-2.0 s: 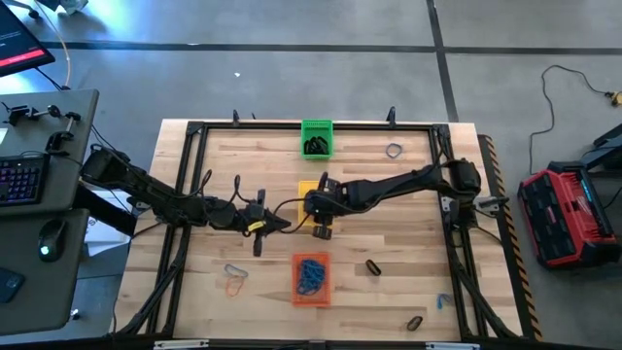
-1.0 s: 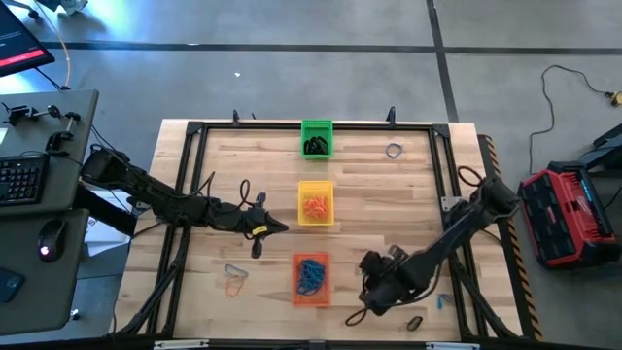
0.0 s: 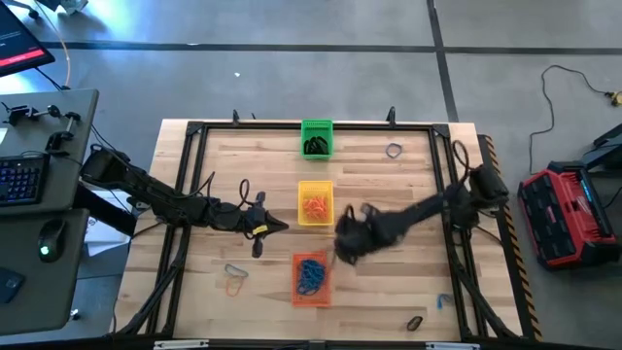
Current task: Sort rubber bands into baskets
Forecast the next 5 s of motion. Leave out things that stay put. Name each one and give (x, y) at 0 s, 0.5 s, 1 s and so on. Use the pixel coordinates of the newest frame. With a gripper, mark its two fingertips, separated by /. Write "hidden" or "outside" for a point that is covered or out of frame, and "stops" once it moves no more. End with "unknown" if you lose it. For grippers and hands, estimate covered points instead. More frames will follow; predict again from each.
robot's left gripper: (288, 227)/(288, 228) (288, 220)/(288, 220) (287, 219)/(287, 219) (287, 219)/(287, 219) (287, 219)/(287, 219) (287, 219)/(287, 219) (288, 215)/(288, 215) stops
robot's right gripper: (349, 233)/(350, 233) (335, 189)/(335, 189) (351, 234)/(351, 234) (354, 248)/(359, 242) (357, 244)/(362, 238) (356, 241)/(357, 240) (330, 181)/(330, 181) (321, 137)/(321, 137) (320, 133)/(320, 133) (317, 141)/(319, 138) (328, 137)/(328, 137)

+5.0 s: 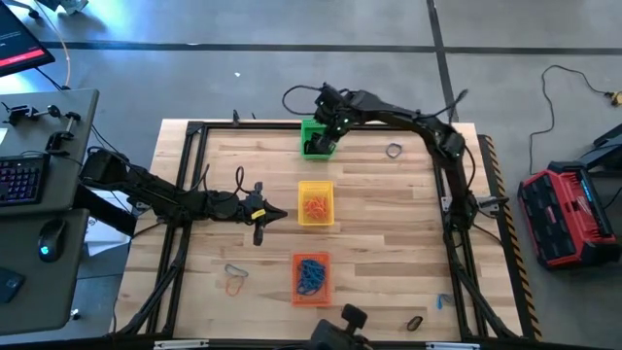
blue rubber band: (394, 150) hidden hidden hidden hidden hidden hidden hidden hidden hidden (313, 287)
robot's left gripper: (288, 214)/(288, 214) (288, 214)/(288, 214) (288, 214)/(288, 215) (287, 215)/(287, 215) (287, 215)/(287, 215) (287, 215)/(287, 215) (287, 215)/(287, 215) (287, 215)/(287, 215) (287, 216)/(287, 216) (278, 241)/(278, 241) (245, 259)/(245, 259)
robot's right gripper: (328, 137)/(328, 137) (353, 143)/(353, 143) (384, 158)/(388, 157) (385, 159)/(393, 157) (377, 155)/(378, 155) (348, 195)/(348, 195) (326, 261)/(326, 261) (313, 278)/(313, 278) (315, 283)/(315, 275) (333, 273)/(332, 272) (339, 273)/(339, 273)

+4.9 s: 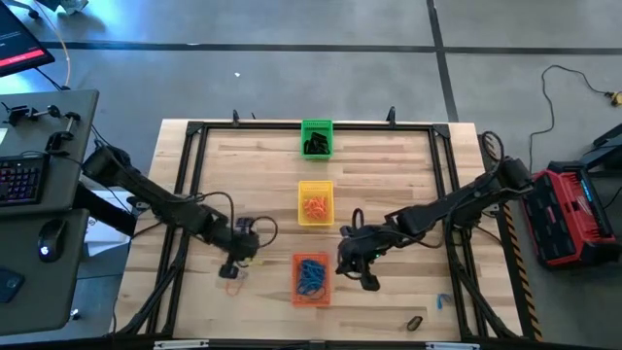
blue rubber band: (236, 271) (236, 271) (236, 271) (236, 272) (236, 272) hidden hidden hidden hidden hidden (311, 274)
robot's left gripper: (255, 257)/(255, 257) (228, 271)/(226, 275) (227, 259)/(224, 272) (231, 259)/(226, 272) (229, 265)/(227, 270) (244, 262)/(244, 262) (287, 254)/(287, 254) (306, 271)/(306, 271) (309, 275)/(307, 277) (314, 260)/(308, 269) (307, 253)/(303, 263)
robot's right gripper: (337, 273)/(337, 273) (346, 277)/(346, 277) (347, 278)/(347, 278) (347, 277)/(347, 277) (347, 277)/(347, 277) (349, 275)/(349, 275) (352, 271)/(352, 271) (361, 266)/(361, 266) (363, 264)/(363, 264) (365, 263)/(365, 263) (373, 272)/(373, 272)

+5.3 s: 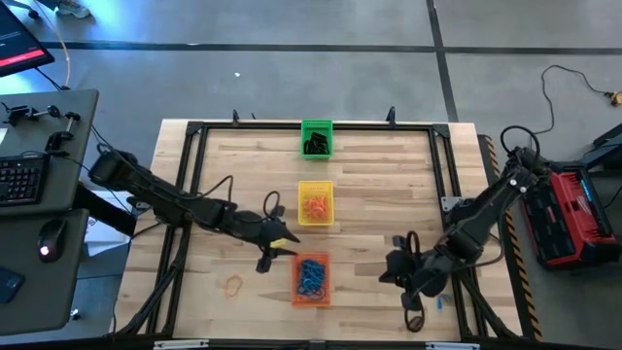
robot's left gripper: (300, 244)/(298, 254) (298, 242)/(296, 252) (298, 242)/(296, 252) (296, 242)/(294, 252) (296, 242)/(293, 252) (295, 242)/(293, 252) (294, 244)/(292, 251) (292, 239)/(292, 240) (293, 233)/(293, 233) stops
robot's right gripper: (379, 280)/(379, 280) (385, 296)/(384, 291) (412, 329)/(411, 323) (420, 334)/(417, 316) (418, 327)/(415, 315) (419, 329)/(416, 320) (408, 300)/(408, 300) (368, 246)/(368, 246) (337, 169)/(338, 169) (329, 144)/(329, 144) (326, 138)/(326, 138)

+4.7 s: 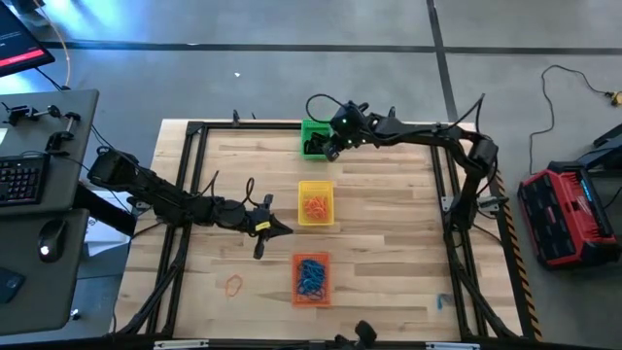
robot's left gripper: (293, 232)/(293, 232) (293, 230)/(293, 230) (293, 231)/(293, 231) (293, 231)/(293, 231) (293, 231)/(293, 231) (288, 240)/(288, 240) (272, 242)/(272, 242) (257, 252)/(257, 252) (243, 265)/(243, 265) (236, 272)/(237, 274) (235, 274)/(235, 280)
robot's right gripper: (329, 143)/(329, 143) (321, 137)/(321, 137) (324, 135)/(324, 135) (322, 139)/(325, 138) (318, 135)/(325, 131) (309, 143)/(310, 142) (291, 160)/(291, 160) (309, 183)/(309, 183) (325, 195)/(325, 195) (326, 203)/(326, 203) (326, 203)/(326, 203)

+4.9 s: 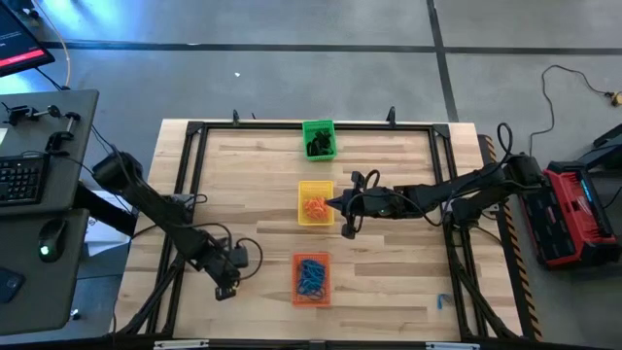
robot's left gripper: (235, 274)/(235, 280) (235, 275)/(236, 276) (256, 261)/(256, 261) (285, 219)/(285, 219) (314, 198)/(314, 198) (317, 198)/(317, 198) (318, 197)/(318, 201) (329, 200)/(329, 204) (326, 204)/(326, 205) (310, 203)/(310, 203) (306, 210)/(306, 210)
robot's right gripper: (326, 203)/(326, 203) (326, 203)/(326, 203) (327, 203)/(327, 203) (329, 203)/(329, 203) (341, 198)/(341, 198) (349, 200)/(349, 200) (350, 203)/(350, 203) (354, 206)/(354, 206) (364, 228)/(364, 228) (384, 247)/(384, 247) (398, 255)/(398, 255)

